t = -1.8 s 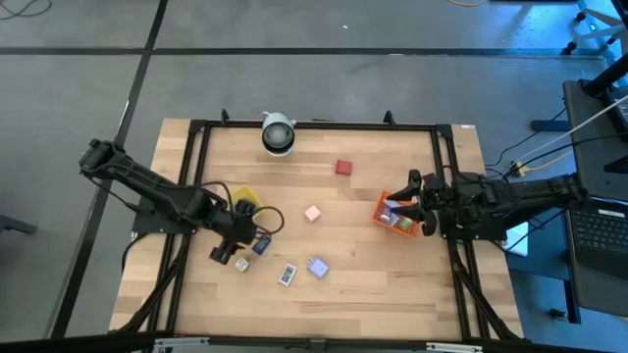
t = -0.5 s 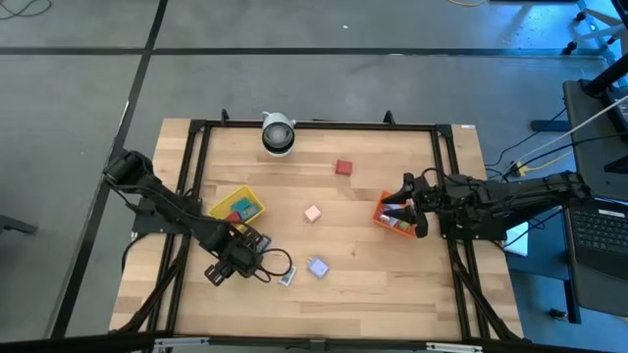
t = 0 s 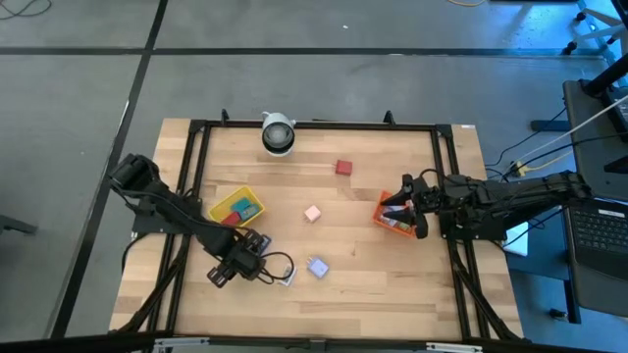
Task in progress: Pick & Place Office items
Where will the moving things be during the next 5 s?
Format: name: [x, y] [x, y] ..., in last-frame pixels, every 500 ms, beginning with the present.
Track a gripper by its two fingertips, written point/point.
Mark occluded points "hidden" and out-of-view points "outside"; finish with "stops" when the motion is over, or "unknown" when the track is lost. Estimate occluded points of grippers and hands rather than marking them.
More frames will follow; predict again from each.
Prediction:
green plug charger: hidden hidden hidden hidden [269, 183] [288, 174] [307, 166] [319, 162] [320, 164] [320, 168] [319, 170]
robot's left gripper: [248, 258]/[238, 270] [245, 262]/[237, 272] [246, 263]/[241, 271] [250, 233]/[247, 243] [263, 168]/[265, 180] [292, 157]/[292, 166] [313, 161]/[311, 168] [317, 159]/[315, 165] [318, 159]/[315, 165] [319, 165]/[316, 171] [318, 167]/[315, 173]
robot's right gripper: [382, 214]/[381, 204] [382, 214]/[380, 204] [383, 216]/[381, 206] [384, 214]/[381, 203] [391, 204]/[389, 191] [378, 182]/[381, 167] [352, 176]/[357, 156] [335, 172]/[340, 155] [329, 172]/[336, 155] [320, 174]/[326, 156] [320, 171]/[323, 162]

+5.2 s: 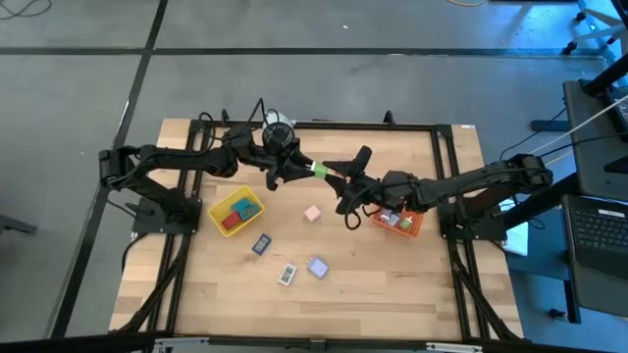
green plug charger: [319, 170] [336, 154] [384, 135] [401, 170] [412, 197] [412, 208] hidden hidden hidden [408, 215] [408, 215]
robot's left gripper: [318, 168]/[315, 174] [319, 167]/[314, 175] [290, 164]/[283, 178] [259, 153]/[261, 164] [259, 162]/[261, 173] [261, 164]/[262, 175] [262, 165]/[264, 177] stops
robot's right gripper: [320, 171]/[323, 162] [323, 159]/[327, 150] [378, 142]/[386, 132] [411, 174]/[417, 169] [412, 204]/[418, 199] [410, 218]/[416, 212] [407, 224]/[413, 219] [404, 226]/[415, 215] [401, 213]/[411, 202] [396, 174]/[408, 163] [374, 152]/[382, 141]

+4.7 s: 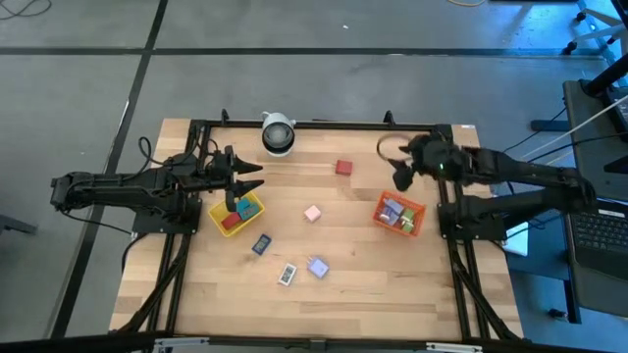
red block: [343, 168] [343, 168] [343, 168] [343, 168] [343, 168] [343, 167] [342, 164] [341, 162] [367, 162] [393, 163] [398, 186]
robot's right gripper: [389, 162]/[400, 151] [364, 150]/[372, 140] [348, 157]/[354, 146] [341, 167]/[347, 153] [342, 175]/[347, 162] [340, 178]/[344, 164] [339, 175]/[342, 165] [337, 169]/[340, 160] [359, 152]/[363, 142] [391, 164]/[396, 153] [395, 189]/[399, 180]

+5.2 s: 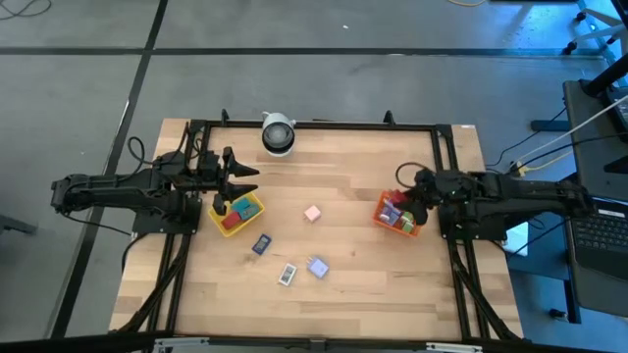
red block: [398, 197] [400, 212] [400, 217] [399, 218] stops
robot's left gripper: [259, 172]/[258, 185] [264, 172]/[264, 184] [272, 174]/[272, 185] [276, 167]/[276, 181] [277, 171]/[276, 183] [291, 181]/[291, 193] [301, 186]/[305, 196] [306, 201]/[313, 212] [307, 207]/[313, 220] [308, 205]/[314, 218] [308, 210]/[314, 223]
robot's right gripper: [394, 203]/[398, 195] [398, 219]/[403, 212] [398, 223]/[405, 216] [396, 224]/[404, 215] [394, 223]/[400, 214] [394, 220]/[401, 210] [381, 190]/[390, 179] [380, 189]/[388, 178] [380, 198]/[386, 185] [380, 204]/[386, 191] [380, 204]/[385, 191]

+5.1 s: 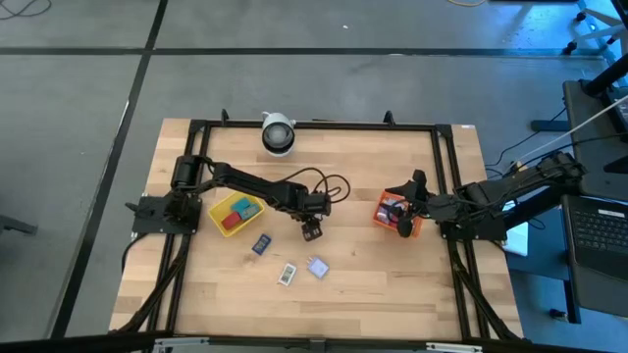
pink plug charger: hidden hidden [316, 200] [309, 200] [298, 201] [298, 207] [299, 212] [298, 213] [298, 214] [298, 216] [299, 218]
robot's left gripper: [309, 210]/[314, 223] [311, 217]/[314, 228] [319, 222]/[319, 232] [307, 182]/[306, 194] [301, 197]/[297, 207] [304, 205]/[299, 215] [305, 210]/[298, 220] [303, 212]/[297, 222] [304, 212]/[297, 222] [302, 216]/[294, 225] [301, 217]/[292, 228]
robot's right gripper: [380, 204]/[385, 191] [380, 208]/[384, 194] [381, 218]/[382, 203] [376, 207]/[378, 192] [362, 204]/[364, 183] [332, 217]/[328, 197] [316, 221]/[309, 202] [308, 223]/[301, 203] [302, 225]/[295, 206] [299, 221]/[295, 211] [300, 222]/[296, 213]

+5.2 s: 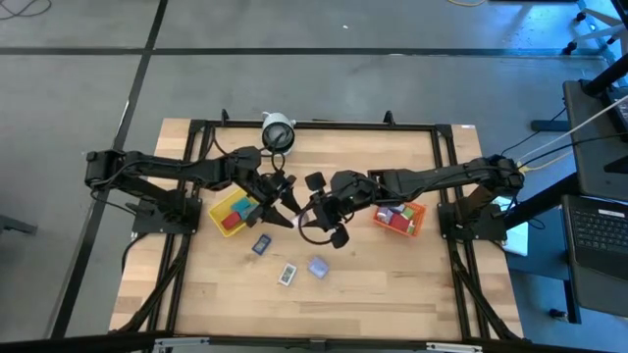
pink plug charger: [300, 220] [310, 212] [362, 189] [384, 185] [387, 193] [390, 201] [392, 206] [393, 210] stops
robot's left gripper: [302, 216]/[293, 227] [305, 196]/[296, 208] [268, 180]/[258, 197] [255, 189]/[246, 207] [271, 169]/[272, 183] [273, 184]/[272, 197] [276, 196]/[274, 209] [275, 204]/[273, 217] [275, 204]/[273, 217] [273, 202]/[274, 214] [272, 211]/[273, 220]
robot's right gripper: [300, 223]/[297, 214] [307, 219]/[304, 210] [357, 188]/[355, 178] [397, 193]/[397, 184] [399, 198]/[400, 191] [395, 198]/[398, 195] [393, 212]/[396, 209] [393, 218]/[398, 212] [394, 214]/[401, 208] [394, 211]/[401, 205] [395, 195]/[402, 186]

